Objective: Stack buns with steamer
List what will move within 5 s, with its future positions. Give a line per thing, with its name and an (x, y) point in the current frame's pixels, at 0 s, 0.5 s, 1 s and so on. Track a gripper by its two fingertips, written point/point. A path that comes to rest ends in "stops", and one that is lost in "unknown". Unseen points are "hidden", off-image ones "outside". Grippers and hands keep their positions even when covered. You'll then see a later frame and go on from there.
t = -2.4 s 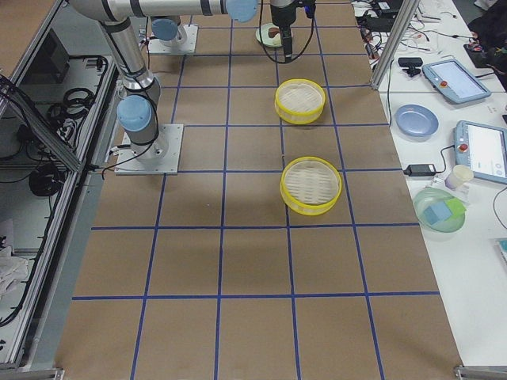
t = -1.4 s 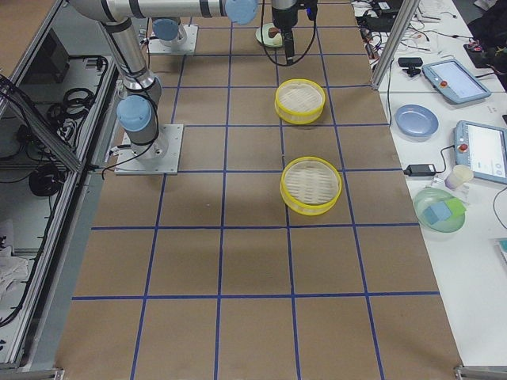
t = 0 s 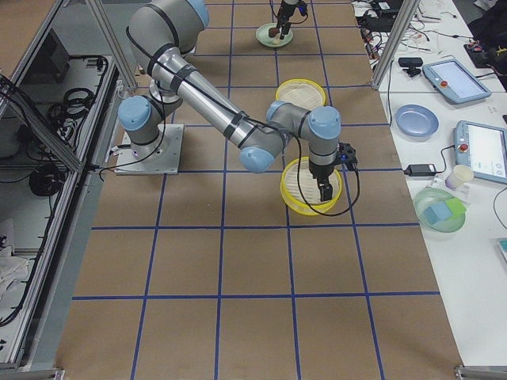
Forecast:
yellow steamer tray: (311, 185) (311, 185) (311, 185) (310, 184) (309, 182) (308, 180) (308, 174) (311, 164) (312, 156) (311, 137) (310, 112)
white bun: (280, 36) (280, 36) (280, 36) (282, 42) (288, 52) (294, 63) (297, 74) (295, 83) hidden hidden hidden
robot's left gripper: (278, 29)/(282, 39) (276, 34)/(280, 43) (279, 42)/(280, 43) (285, 33)/(286, 34) (296, 33)/(297, 34) (303, 55)/(304, 55) (299, 78)/(300, 79) (295, 82)/(303, 83) (296, 76)/(308, 79) (298, 68)/(308, 71) (301, 32)/(307, 38)
robot's right gripper: (316, 179)/(323, 200) (316, 191)/(323, 211) (314, 197)/(322, 218) (314, 207)/(316, 213) (314, 209)/(315, 211) (316, 204)/(317, 206) (317, 194)/(318, 196) (318, 184)/(319, 186) (319, 177)/(319, 179) (320, 158)/(320, 160) (314, 128)/(314, 129)

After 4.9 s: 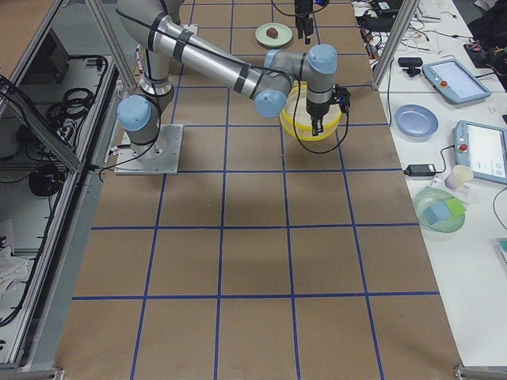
yellow steamer tray: (311, 116) (308, 94) (305, 81) (303, 86) stops
brown bun: (273, 32) hidden hidden (273, 32) (273, 32) (273, 32) (276, 31) (286, 29) (295, 26) (302, 24) hidden
robot's left gripper: (301, 38)/(308, 44) (292, 12)/(294, 22) (280, 14)/(275, 21) (273, 25)/(266, 29) (270, 32)/(264, 35) (276, 30)/(269, 34) (277, 32)/(275, 34) (287, 29)/(287, 30) (297, 27)/(297, 28) (305, 34)/(305, 35) (304, 50)/(305, 50)
robot's right gripper: (315, 133)/(315, 134) (307, 105)/(307, 106) (307, 101)/(307, 102) (302, 105)/(302, 106) (301, 105)/(301, 106) (301, 104)/(301, 105) (302, 106)/(302, 107) stops

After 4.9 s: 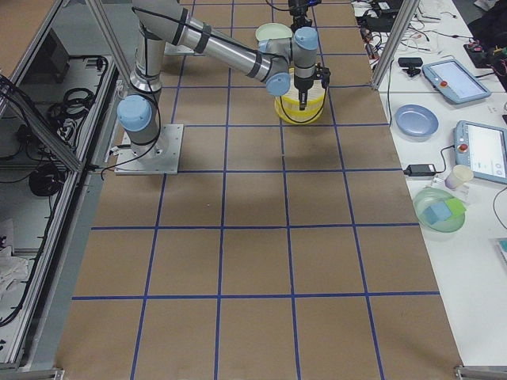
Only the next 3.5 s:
robot's left gripper: (305, 47)/(306, 47) (302, 62)/(303, 61) (296, 65)/(306, 64) (296, 60)/(309, 58) (300, 36)/(309, 37) (288, 4)/(292, 11) outside outside
robot's right gripper: (302, 107)/(302, 109) (307, 101)/(307, 110) (311, 88)/(311, 103) (306, 60)/(306, 76) (287, 35)/(286, 52) (270, 26)/(269, 43) (272, 29)/(271, 46) (273, 31)/(273, 47)

